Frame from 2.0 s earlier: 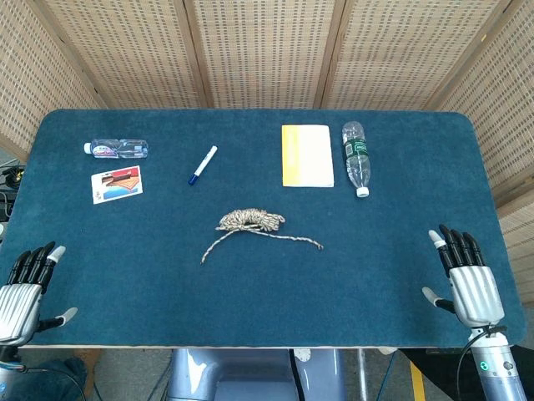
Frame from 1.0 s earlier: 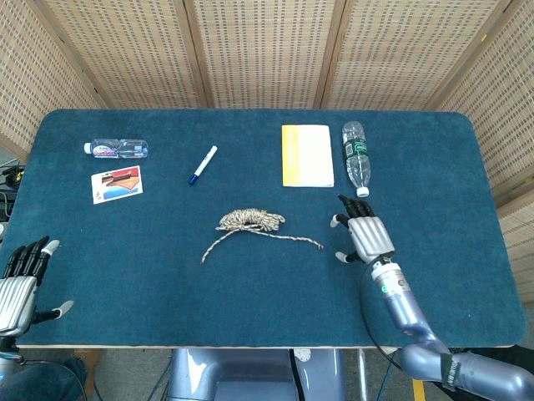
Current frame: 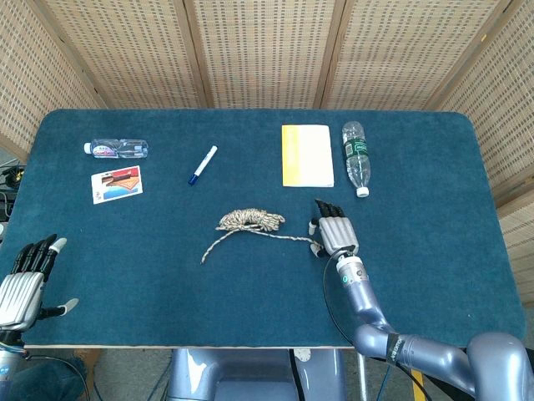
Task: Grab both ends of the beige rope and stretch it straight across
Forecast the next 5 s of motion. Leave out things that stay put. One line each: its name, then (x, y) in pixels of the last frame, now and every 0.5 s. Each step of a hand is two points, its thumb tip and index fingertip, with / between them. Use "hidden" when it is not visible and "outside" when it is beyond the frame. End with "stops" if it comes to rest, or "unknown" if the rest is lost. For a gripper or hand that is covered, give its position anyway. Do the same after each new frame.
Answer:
left robot hand: (77, 300)/(64, 240) (77, 300)/(65, 240) (78, 301)/(65, 240) (78, 301)/(66, 241) (78, 301)/(67, 241) (90, 293)/(86, 235) (143, 270)/(158, 232) (183, 264)/(192, 238) (204, 263)/(209, 242) (205, 261)/(207, 241) (209, 263)/(212, 244)

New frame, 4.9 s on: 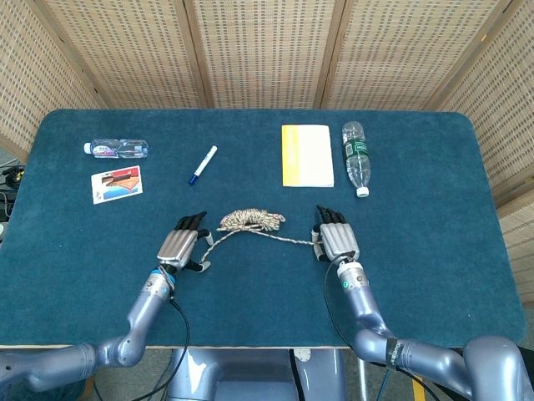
left robot hand: (209, 264)/(212, 244) (209, 261)/(210, 242) (199, 255)/(201, 236) (202, 253)/(204, 241) (202, 251)/(203, 242) (201, 251)/(201, 246) (200, 252)/(200, 247) (200, 252)/(200, 248) (200, 252)/(199, 248) (197, 248)/(196, 245) (183, 239)/(182, 235)

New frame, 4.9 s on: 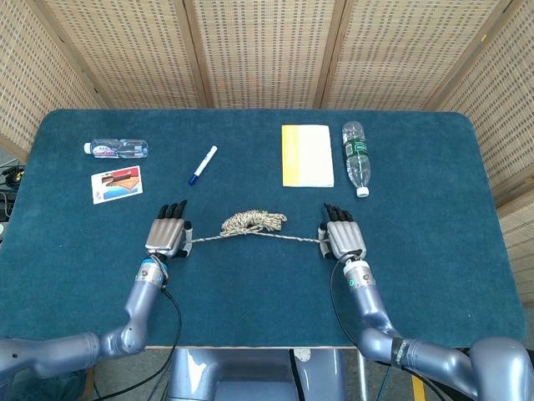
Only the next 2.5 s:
left robot hand: (189, 243)/(189, 240) (157, 221)/(156, 217) (133, 217)/(132, 213) (119, 217)/(119, 208) (106, 229)/(98, 196) (83, 242)/(63, 184)
right robot hand: (322, 243)/(321, 239) (333, 232)/(332, 228) (354, 230)/(353, 225) (367, 231)/(367, 224) (380, 241)/(381, 212) (399, 248)/(401, 193)

